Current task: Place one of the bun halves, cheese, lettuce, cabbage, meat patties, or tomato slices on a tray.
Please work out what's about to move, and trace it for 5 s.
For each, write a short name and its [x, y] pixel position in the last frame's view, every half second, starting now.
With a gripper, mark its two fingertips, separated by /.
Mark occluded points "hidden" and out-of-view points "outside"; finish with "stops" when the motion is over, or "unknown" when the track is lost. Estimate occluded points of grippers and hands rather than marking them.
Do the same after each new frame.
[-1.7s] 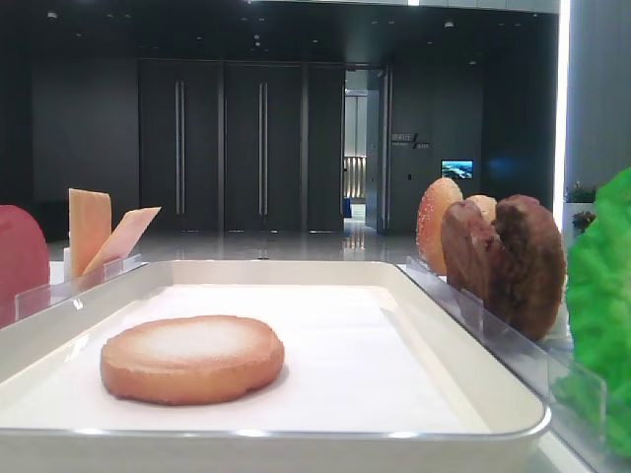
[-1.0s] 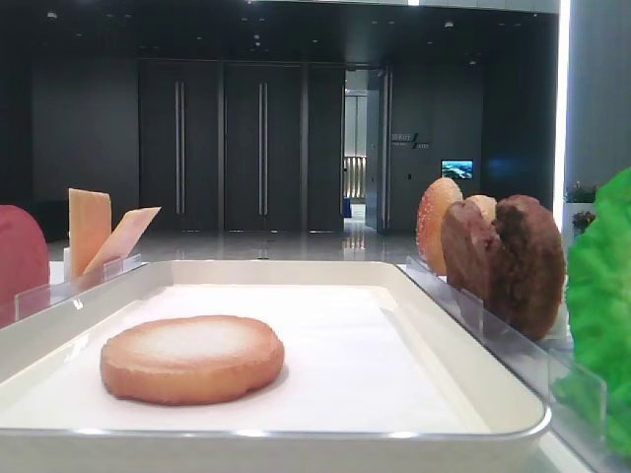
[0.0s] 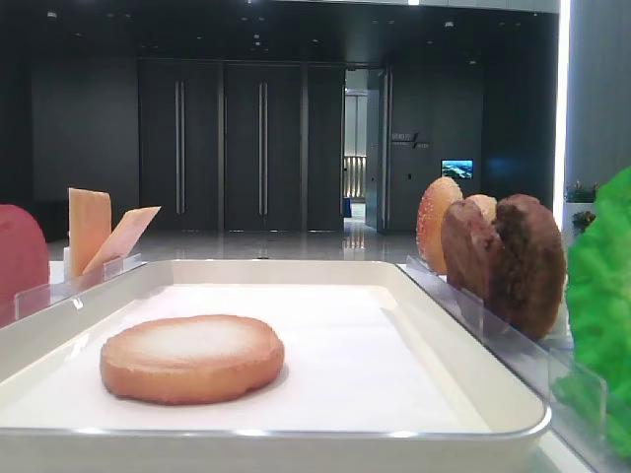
green lettuce leaf: [605, 286] [605, 286] [605, 286] [605, 286] [605, 286] [605, 286] [605, 286] [605, 286] [605, 284] [604, 282] [598, 187]
robot's right gripper: outside outside outside outside outside outside [620, 157]/outside outside outside outside outside

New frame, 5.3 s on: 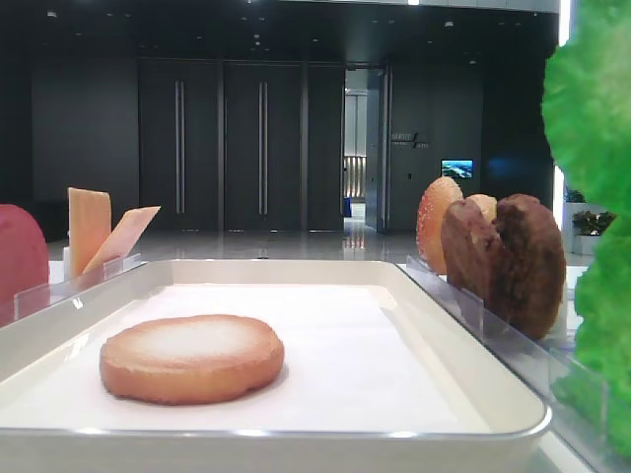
green lettuce leaf: [594, 102] [267, 12] [121, 25] [80, 54] [99, 122] [117, 177] [119, 224] [129, 253] [152, 267] [158, 287] [179, 309]
robot's right gripper: outside outside outside outside [175, 51]/[179, 56] [178, 108]/[181, 113] [175, 153]/[178, 158] [182, 187]/[185, 191] [204, 200]/[207, 203] [213, 216]/[216, 220] [239, 249]/[242, 252]

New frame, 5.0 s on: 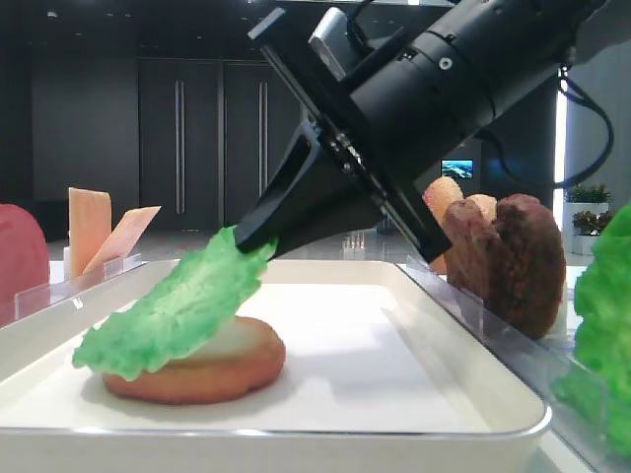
green lettuce leaf: [179, 309] [191, 315] [196, 329] [197, 335] stops
robot's right gripper: [239, 249]/[242, 252] [251, 261]/[261, 269] [235, 199]/[307, 257] [366, 11]/[423, 70] [629, 62]/outside outside outside outside outside outside outside

